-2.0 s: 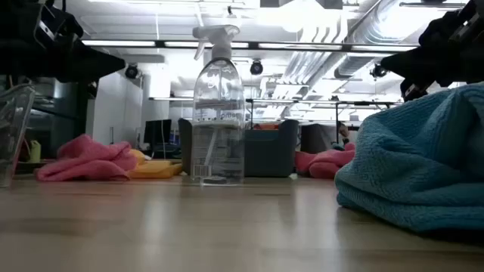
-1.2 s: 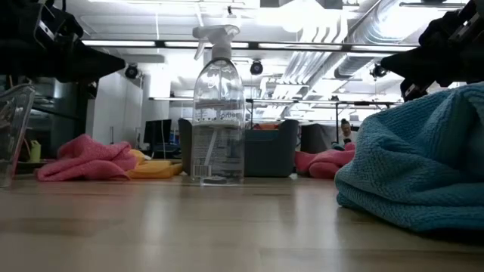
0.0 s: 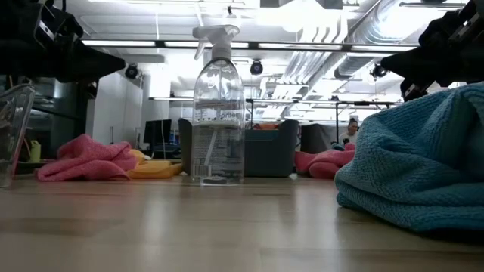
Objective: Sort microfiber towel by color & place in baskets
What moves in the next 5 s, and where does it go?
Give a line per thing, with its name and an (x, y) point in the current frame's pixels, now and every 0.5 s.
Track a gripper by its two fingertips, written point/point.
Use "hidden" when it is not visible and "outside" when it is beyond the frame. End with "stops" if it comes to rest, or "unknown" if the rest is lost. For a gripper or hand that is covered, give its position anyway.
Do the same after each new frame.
pink microfiber towel: (333, 161) (333, 161) (333, 161) (333, 161) (333, 161) (333, 161) (338, 149) (365, 95) (408, 28) hidden hidden
robot's right gripper: (382, 65)/(382, 65) (382, 65)/(382, 65) (382, 65)/(382, 65) (378, 31)/(378, 31) (340, 41)/(342, 48) (356, 145)/(367, 142) (362, 174)/(364, 169) (357, 37)/(357, 38) outside outside outside

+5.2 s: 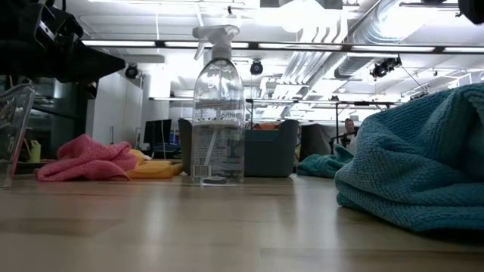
pink microfiber towel: (88, 160) (88, 160) (88, 160) (88, 160) (88, 160) (88, 160) (88, 160) (86, 161) (100, 140) (178, 26) hidden
robot's left gripper: (125, 65)/(125, 65) (125, 65)/(125, 65) (125, 65)/(125, 65) (125, 65)/(125, 65) (126, 17)/(126, 17) (87, 97)/(90, 87) (98, 124)/(92, 120) (85, 155)/(86, 158) (93, 155)/(93, 155) outside outside
robot's right gripper: outside outside outside (327, 47)/(339, 61) (302, 49)/(315, 67) (325, 78)/(339, 86) (344, 88)/(354, 91) (345, 89)/(356, 91) (343, 83)/(354, 87) (345, 6)/(349, 30) outside

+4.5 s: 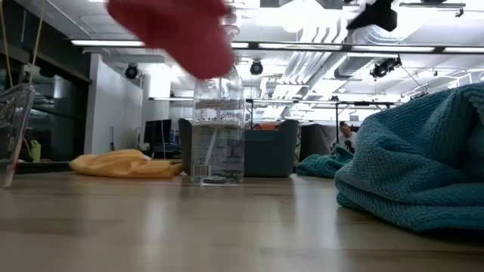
pink microfiber towel: (178, 26) hidden hidden hidden hidden (401, 1) hidden hidden hidden hidden hidden
robot's right gripper: (345, 6)/(349, 30) outside outside outside outside outside outside outside outside outside outside

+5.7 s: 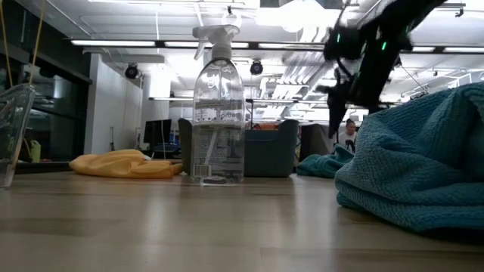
teal microfiber towel: (334, 163) (334, 165) (322, 104) (253, 92) (253, 119) (253, 141) (253, 146) stops
teal microfiber towel: (425, 162) (425, 162) (425, 162) (425, 162) (425, 162) (425, 162) (425, 162) (425, 162) (399, 149) (342, 98) (278, 89)
robot's left gripper: outside outside (200, 1)/outside outside outside outside outside outside outside outside outside
robot's right gripper: (331, 137)/(355, 144) (340, 178)/(362, 180) (322, 76)/(322, 77) (259, 70)/(259, 70) (254, 100)/(258, 104) (262, 71)/(273, 92) (394, 19)/(389, 62) (447, 110)/(413, 135) (445, 197)/(430, 194) (337, 55)/(337, 55) (263, 31)/(263, 31)

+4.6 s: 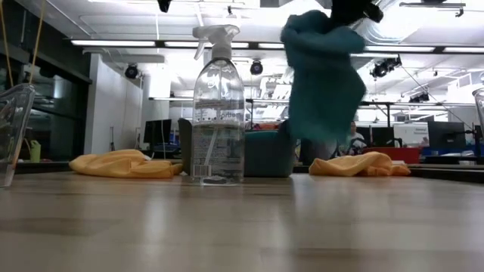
teal microfiber towel: (323, 77) (266, 92) (242, 105) (241, 116) (239, 127) (238, 131) stops
orange microfiber towel: (126, 165) (126, 165) (126, 165) (126, 165) (126, 165) (125, 165) (125, 165) (126, 167) (111, 66) hidden hidden
robot's left gripper: outside outside outside outside (161, 40)/(163, 30) (125, 139)/(133, 136) (123, 159)/(131, 159) (123, 170)/(124, 170) (115, 38)/(115, 38) outside outside
robot's right gripper: (328, 40)/(328, 40) (257, 44)/(257, 44) (256, 119)/(256, 119) (249, 112)/(262, 121) (263, 52)/(279, 70) (276, 42)/(293, 59) (277, 44)/(294, 60) (277, 44)/(293, 60) (276, 42)/(292, 59) (279, 46)/(296, 62) (281, 49)/(297, 63)

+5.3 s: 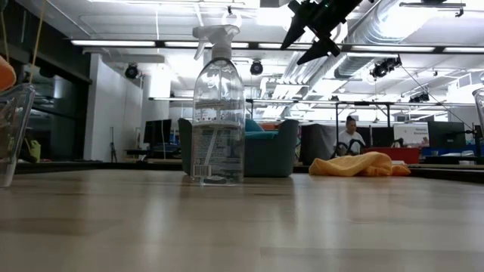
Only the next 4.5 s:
teal microfiber towel: (253, 146) (253, 146) (253, 146) (253, 146) (253, 146) (249, 146) (242, 147) stops
orange microfiber towel: (359, 165) (359, 165) (359, 165) (359, 165) (359, 165) (359, 165) (359, 165) (359, 165) (360, 165) (336, 146)
gray plastic basket: (238, 150) (238, 150) (238, 150) (238, 150) (238, 150) (235, 150) (228, 150) stops
clear plastic bin: (482, 128) (482, 128) (482, 128) (482, 128) (482, 128) (480, 131) (478, 137) stops
robot's left gripper: outside outside outside outside (169, 39)/(173, 26) (181, 75)/(185, 66) (182, 71)/(184, 62) (189, 37)/(190, 28) (189, 10)/outside outside
robot's right gripper: (282, 50)/(298, 64) (283, 52)/(299, 64) (284, 52)/(299, 65) (287, 56)/(302, 67) (330, 119)/(352, 124) (317, 138)/(342, 142) (311, 155)/(336, 153) (318, 162)/(340, 158) (327, 168)/(339, 164) (323, 129)/(323, 129)

